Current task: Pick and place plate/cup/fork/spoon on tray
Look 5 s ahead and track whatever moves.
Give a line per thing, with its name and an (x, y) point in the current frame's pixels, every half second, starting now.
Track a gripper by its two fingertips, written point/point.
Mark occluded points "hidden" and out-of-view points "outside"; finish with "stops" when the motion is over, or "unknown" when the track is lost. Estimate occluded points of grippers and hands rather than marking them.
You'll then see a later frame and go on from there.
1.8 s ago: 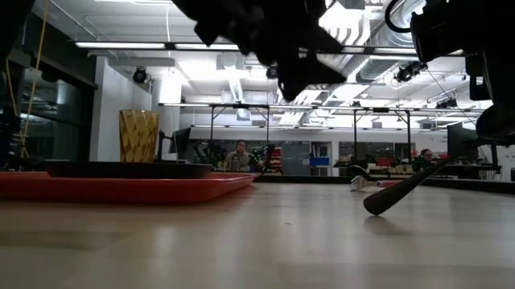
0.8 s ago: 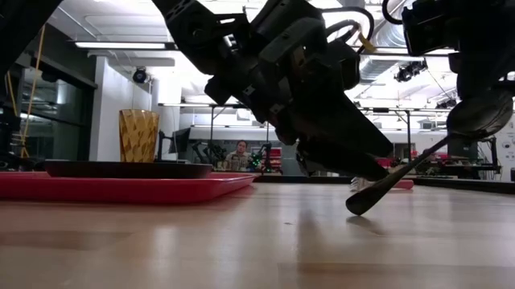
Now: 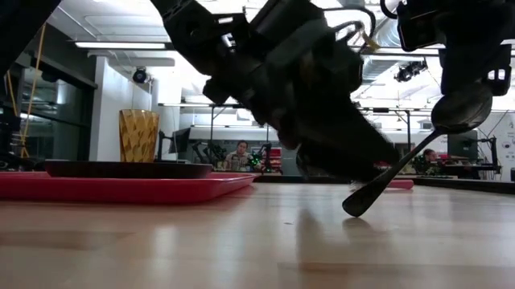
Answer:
metal spoon: (422, 146) (380, 137) (337, 129) (306, 100) (281, 59) (267, 34) (273, 35) (279, 47) (237, 92) (222, 144) (251, 92)
robot's left gripper: (383, 184)/(390, 162) (381, 202)/(386, 192) (300, 169)/(300, 169) (266, 85)/(266, 84) (267, 31)/(267, 31) (267, 35)/(267, 35) (266, 39)/(266, 37) (228, 26)/(229, 5) outside outside outside
robot's right gripper: (446, 93)/(446, 93) (443, 93)/(443, 93) (436, 87)/(437, 90) (336, 42)/(349, 71) (271, 20)/(278, 47) (268, 21)/(273, 38) (266, 38)/(266, 39) (286, 34)/(286, 34) (217, 88)/(217, 88) (208, 138)/(208, 138) (236, 86)/(236, 86)

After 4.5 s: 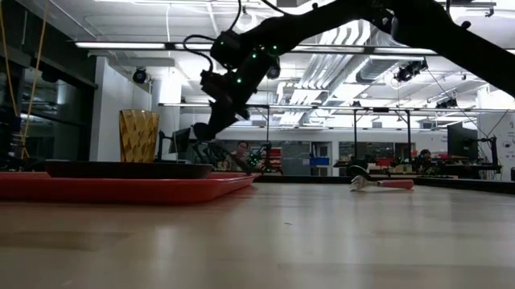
metal spoon: (220, 147) (249, 96) (260, 45) (266, 10) (265, 6) (227, 5) (173, 6) (137, 10) (113, 12) (131, 57) (121, 67)
robot's left gripper: outside outside (232, 26)/(234, 7) (271, 32)/(274, 10) (271, 28)/(271, 21) (235, 30)/(235, 30) (155, 7)/(155, 7) (158, 13)/(158, 13) (144, 10)/(144, 10) (180, 51)/(180, 51) (158, 78)/(158, 78)
robot's right gripper: (207, 137)/(207, 137) (231, 87)/(231, 87) (268, 31)/(268, 31) outside outside (265, 10)/(266, 17) (267, 17)/(270, 33) outside/(266, 20) outside outside outside

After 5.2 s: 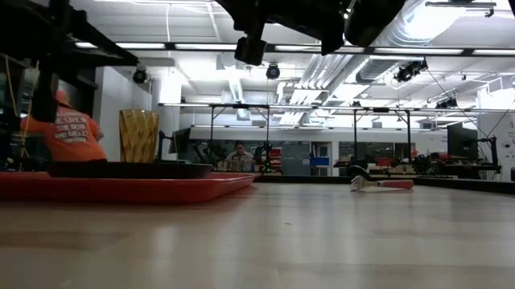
metal spoon: (105, 52) (101, 35) (137, 41) (173, 47) (175, 46) (207, 48) (247, 51) (212, 80) (159, 115) (106, 150) (101, 170)
robot's left gripper: (138, 65)/(138, 65) (132, 45)/(132, 45) (171, 41)/(171, 41) (211, 43)/(211, 43) (212, 40)/(212, 40) (205, 52)/(208, 33) outside outside outside outside outside
robot's right gripper: outside outside (184, 9)/(186, 41) (185, 19)/(189, 52) (187, 32)/(188, 41) (208, 29)/(208, 29) (252, 44)/(252, 44) (211, 80)/(211, 80) (120, 128)/(120, 128) (126, 173)/(126, 173) (125, 176)/(126, 177)

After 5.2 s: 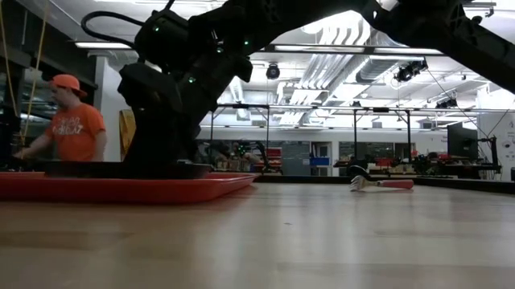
black plate: (127, 170) (127, 170) (127, 170) (128, 170) (130, 170) (132, 169) (160, 170) (166, 170) stops
robot's right gripper: (126, 177)/(130, 181) (148, 145)/(153, 153) (267, 140)/(269, 146) (212, 95)/(219, 104) (183, 157)/(184, 157) (205, 168)/(205, 168) (232, 171)/(232, 171) (243, 130)/(243, 130) (325, 122)/(325, 122) (390, 151)/(391, 152) (401, 186)/(390, 183)

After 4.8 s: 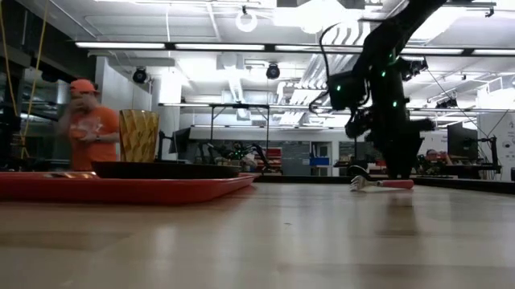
fork with red handle: (382, 184) (376, 184) (377, 184) (378, 184) (370, 152) (273, 29) (222, 3) (218, 2) (182, 3) (154, 21) (153, 44)
robot's left gripper: outside outside outside outside outside outside outside outside outside (156, 35)/(156, 35) (135, 68)/(135, 68)
robot's right gripper: (405, 179)/(396, 178) (395, 187)/(383, 183) (391, 173)/(379, 170) (387, 190)/(375, 187) (372, 164)/(371, 165) (261, 3)/(261, 4) outside outside outside/(236, 14) (257, 11)/(267, 31) (260, 22)/(270, 40)

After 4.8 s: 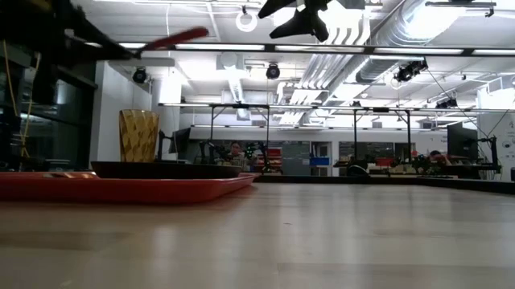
fork with red handle: (153, 46) (154, 40) (155, 37) (157, 37) (158, 35) (158, 32) (186, 48) (153, 76) (109, 127) (109, 162) (114, 169)
robot's left gripper: (133, 55)/(133, 55) (134, 56)/(134, 56) (134, 37)/(134, 37) (137, 40)/(137, 40) (138, 41)/(138, 41) (137, 41)/(137, 41) (135, 34)/(140, 16) outside outside stops
robot's right gripper: (259, 18)/(269, 37) (253, 8)/(261, 34) outside/(224, 34) (200, 7)/(209, 40) outside/(201, 32) (198, 17)/(199, 19) (226, 22)/(226, 23) (225, 52)/(225, 54) (134, 117)/(134, 118) (149, 146)/(150, 147) (157, 159)/(163, 167)

